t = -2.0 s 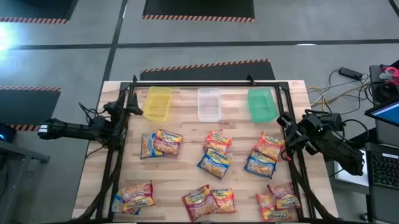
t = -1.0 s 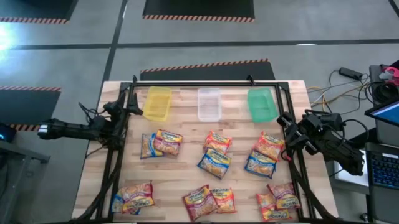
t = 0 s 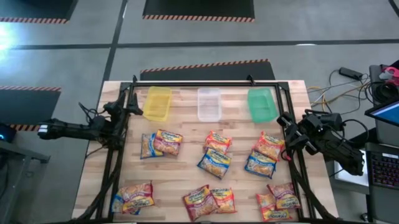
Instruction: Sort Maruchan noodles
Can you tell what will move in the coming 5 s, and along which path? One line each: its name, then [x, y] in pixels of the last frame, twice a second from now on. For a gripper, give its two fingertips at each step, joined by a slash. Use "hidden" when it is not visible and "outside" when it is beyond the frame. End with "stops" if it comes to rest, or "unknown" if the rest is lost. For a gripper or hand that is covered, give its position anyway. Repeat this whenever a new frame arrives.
robot's left gripper: [126, 93]/[136, 93] [126, 93]/[136, 93] [126, 93]/[136, 93] [126, 93]/[136, 93] [126, 93]/[136, 93] [126, 93]/[136, 93] [126, 93]/[135, 93] [127, 93]/[136, 93] [127, 93]/[136, 93] [131, 93]/[139, 94] [154, 106]/[159, 109]
robot's right gripper: [281, 141]/[279, 139] [281, 141]/[279, 139] [278, 131]/[277, 129] [276, 125]/[275, 123] [276, 122]/[274, 120] [275, 116]/[273, 114] [258, 113]/[257, 112] [259, 117]/[257, 116] [258, 112]/[258, 111] [259, 112]/[258, 111] [257, 120]/[257, 118]

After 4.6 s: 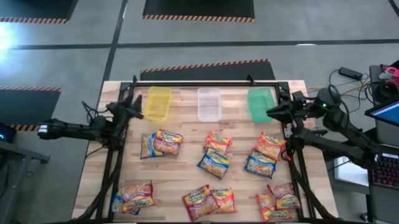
red-orange noodle packet: [269, 146] [269, 146] [269, 146] [269, 146] [269, 146] [269, 146] [269, 147] [269, 147] [267, 146] [262, 140] [258, 136]
robot's left gripper: [135, 93]/[142, 96] [155, 106]/[160, 110] [167, 104]/[174, 108] [175, 105]/[184, 110] [191, 110]/[199, 117] [196, 113]/[204, 122] stops
robot's right gripper: [259, 113]/[258, 112] [257, 122]/[257, 120] [271, 130]/[273, 128] [270, 134]/[274, 131] [272, 135]/[276, 131] [272, 137]/[275, 132] [269, 139]/[272, 135] [269, 140]/[271, 137] [268, 140]/[268, 140] [265, 133]/[265, 133] [265, 127]/[265, 127]

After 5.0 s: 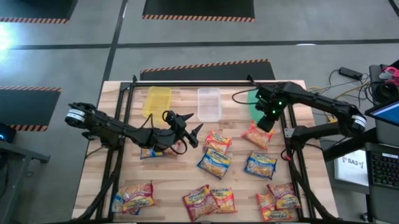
red-orange noodle packet: [258, 136] [257, 135] [257, 135] [257, 135] [257, 135] [256, 135] [253, 134] [249, 136] [249, 136] [248, 137] [244, 137]
robot's left gripper: [194, 114]/[203, 123] [209, 120]/[215, 130] [224, 130]/[228, 140] [231, 142]/[232, 154] [233, 139]/[233, 148] [232, 129]/[233, 135] [242, 132]/[244, 138] [239, 126]/[242, 131] [238, 127]/[240, 133] [237, 129]/[239, 133] [237, 132]/[238, 136]
robot's right gripper: [265, 127]/[265, 127] [268, 139]/[271, 137] [267, 140]/[272, 137] [267, 138]/[271, 135] [267, 136]/[271, 133] [267, 140]/[273, 137] [261, 138]/[265, 135] [258, 141]/[261, 138] [263, 140]/[270, 138] [258, 138]/[265, 136] [251, 138]/[256, 137]

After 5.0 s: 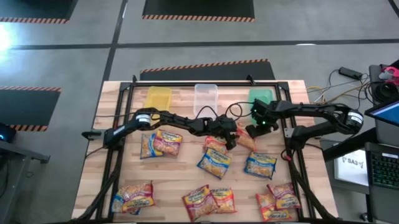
red-orange noodle packet: [244, 137] [245, 136] [246, 137] [248, 134] [249, 121] [254, 104] [259, 93] [261, 88] [259, 89] [257, 93] [257, 93]
robot's left gripper: [237, 132]/[238, 136] [237, 132]/[238, 136] [241, 134]/[242, 138] [244, 131]/[245, 135] [247, 117]/[249, 121] [247, 101]/[249, 105] [246, 99]/[248, 103] [246, 102]/[247, 106] stops
robot's right gripper: [251, 138]/[256, 137] [251, 136]/[253, 135] [254, 138]/[254, 138] [254, 133]/[254, 133] [255, 122]/[255, 122] [261, 104]/[261, 104] [265, 91]/[265, 91] [267, 85]/[267, 85] [264, 86]/[264, 86] [263, 89]/[263, 89] [262, 90]/[264, 88]

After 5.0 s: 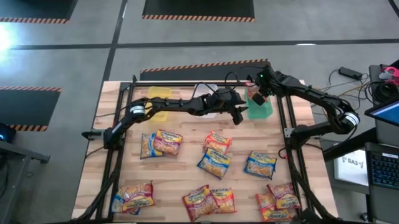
red-orange noodle packet: [257, 93] [258, 93] [258, 93] [257, 94] [258, 95] [258, 97] [256, 99] [255, 101] stops
robot's left gripper: [246, 103]/[248, 107] [244, 104]/[246, 108] [245, 105]/[246, 109] [247, 114]/[248, 119] [247, 116]/[248, 120] [246, 118]/[246, 126] [246, 118]/[246, 127] [247, 116]/[246, 125] [248, 113]/[248, 122] [248, 117]/[248, 123] [247, 120]/[247, 120]
robot's right gripper: [262, 90]/[264, 88] [264, 82]/[267, 79] [265, 101]/[265, 101] [263, 105]/[263, 105] [261, 111]/[261, 111] [254, 116]/[254, 116] [245, 117]/[245, 117] [255, 102]/[255, 102] [257, 104]/[257, 104] stops

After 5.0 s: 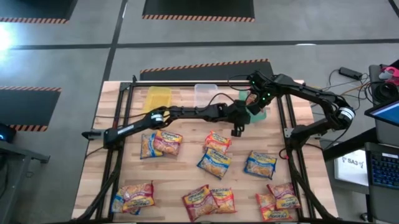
robot's left gripper: [247, 120]/[247, 120] [246, 121]/[246, 121] [246, 122]/[246, 122] [249, 120]/[248, 120] [248, 116]/[247, 118] [249, 114]/[248, 119] [249, 112]/[249, 118] [246, 131]/[245, 138] [223, 132]/[223, 139] [201, 130]/[202, 136] [172, 134]/[175, 139]
robot's right gripper: [258, 105]/[259, 105] [258, 107]/[258, 107] [258, 101]/[258, 101] [256, 104]/[256, 104] [256, 106]/[256, 106] [256, 105]/[257, 105] [258, 105]/[258, 105] [256, 113]/[256, 113] [253, 118]/[253, 118] stops

